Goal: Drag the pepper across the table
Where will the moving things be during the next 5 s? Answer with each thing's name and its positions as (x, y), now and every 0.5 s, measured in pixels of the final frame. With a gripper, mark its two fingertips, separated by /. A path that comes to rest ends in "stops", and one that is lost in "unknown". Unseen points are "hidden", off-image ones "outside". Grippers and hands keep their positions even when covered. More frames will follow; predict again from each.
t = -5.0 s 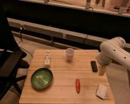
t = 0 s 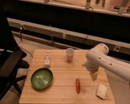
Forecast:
robot's right gripper: (93, 80)/(83, 67) (91, 81)/(81, 69) (90, 82)/(79, 71) (89, 83)/(77, 72) (88, 83)/(76, 73) (87, 84)/(75, 74) (87, 84)/(74, 75) (86, 84)/(74, 76) (86, 85)/(73, 76) (85, 85)/(73, 77) (85, 85)/(72, 77)

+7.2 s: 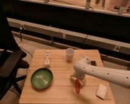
red pepper: (78, 86) (78, 86) (78, 86) (78, 86) (76, 85) (79, 85) (81, 84) (83, 84) (86, 84) (88, 83) (88, 83)
robot's right gripper: (83, 85)/(71, 77) (83, 85)/(71, 77) (82, 85)/(70, 78) (80, 86)/(72, 81) (77, 84)/(76, 83) (80, 83)/(80, 83) (82, 83)/(81, 82) (85, 83)/(84, 82) (87, 83)/(87, 82) (89, 82)/(88, 82) (89, 82)/(88, 81)

